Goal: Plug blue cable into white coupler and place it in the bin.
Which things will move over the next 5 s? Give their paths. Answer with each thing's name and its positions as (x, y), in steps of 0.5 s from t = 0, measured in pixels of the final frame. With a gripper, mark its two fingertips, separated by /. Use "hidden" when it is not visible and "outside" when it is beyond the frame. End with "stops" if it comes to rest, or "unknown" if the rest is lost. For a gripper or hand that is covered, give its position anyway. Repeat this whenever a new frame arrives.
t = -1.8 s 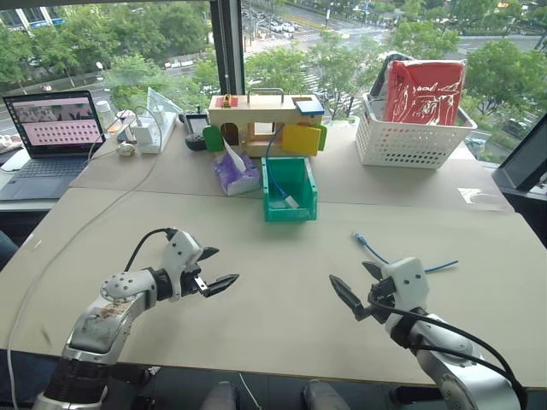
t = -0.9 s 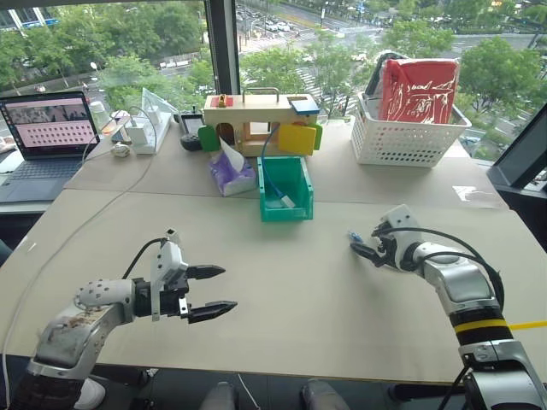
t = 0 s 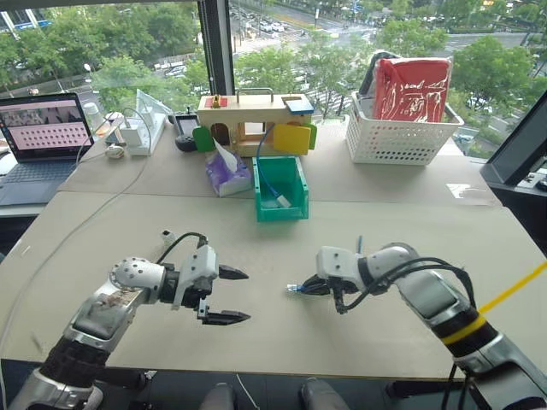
blue network cable: (335, 275) (331, 271) (327, 267) (327, 266) (329, 266) (340, 265) (352, 264) (358, 264) (360, 264) (363, 260) (364, 254)
left gripper: (250, 277)/(251, 317) (262, 274)/(265, 311) (274, 271)/(279, 305) (282, 270)/(287, 296) (292, 271)/(295, 283) (305, 274)/(308, 281) (319, 273)/(322, 280) (325, 273)/(328, 281) (328, 274)/(331, 281) (325, 271)/(331, 289) (276, 241)/(288, 267)
right gripper: (297, 290)/(302, 286) (310, 266)/(319, 254) (323, 242)/(337, 222) (336, 244)/(354, 225) (348, 244)/(371, 226) (345, 257)/(360, 256) (331, 261)/(340, 279) (327, 258)/(334, 283) (328, 262)/(333, 277) (329, 267)/(331, 275) (330, 264)/(331, 271)

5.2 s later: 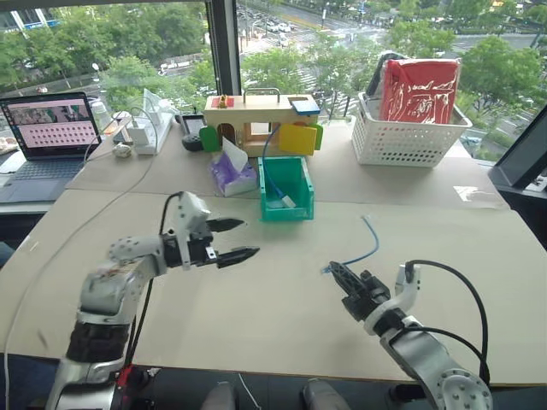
blue network cable: (364, 252) (348, 231) (337, 212) (333, 201) (347, 200) (356, 217) (356, 227) (354, 228) (353, 230) (349, 231) (344, 233)
white coupler: (174, 237) hidden hidden (191, 238) (265, 252) (308, 269) (314, 268) (310, 267) (307, 266) stops
left gripper: (244, 222)/(260, 249) (201, 216)/(224, 237) (182, 225)/(207, 241) (188, 234)/(209, 243) (268, 249)/(276, 259) (311, 268)/(316, 278) (316, 268)/(321, 278) (313, 267)/(319, 276) (311, 266)/(316, 274) stops
right gripper: (330, 261)/(331, 268) (316, 254)/(318, 261) (306, 246)/(308, 253) (302, 241)/(305, 248) (315, 238)/(316, 246) (323, 248)/(324, 256) (324, 256)/(325, 263) (322, 254)/(324, 262) (320, 253)/(322, 262) (315, 254)/(317, 262) (312, 253)/(313, 261)

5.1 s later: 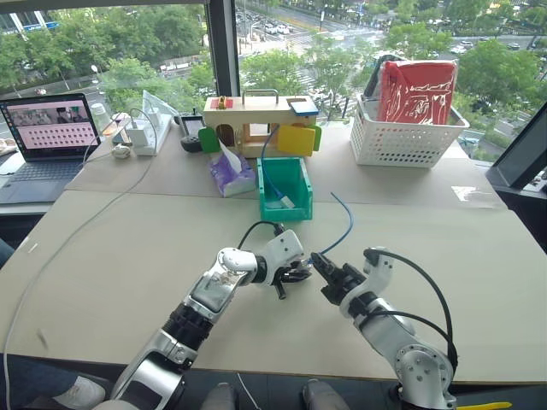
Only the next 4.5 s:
blue network cable: (344, 233) (342, 229) (337, 225) (331, 228) (326, 232) (323, 237) (320, 241) (329, 247) (340, 155) (307, 130)
white coupler: (303, 265) (304, 265) (303, 266) (300, 269) (298, 274) (296, 281) (292, 286) (294, 288) (298, 208) (279, 181)
left gripper: (307, 266)/(312, 274) (306, 266)/(311, 275) (304, 267)/(309, 276) (302, 271)/(307, 280) (301, 275)/(305, 284) (298, 282)/(304, 291) (293, 280)/(301, 296) (280, 263)/(294, 291) (265, 234)/(283, 263) (240, 219)/(264, 244)
right gripper: (311, 253)/(313, 261) (311, 252)/(313, 260) (309, 251)/(310, 260) (304, 256)/(307, 264) (301, 262)/(305, 269) (299, 269)/(303, 277) (297, 275)/(300, 282) (303, 275)/(306, 283) (309, 191)/(312, 199) (289, 151)/(295, 153)

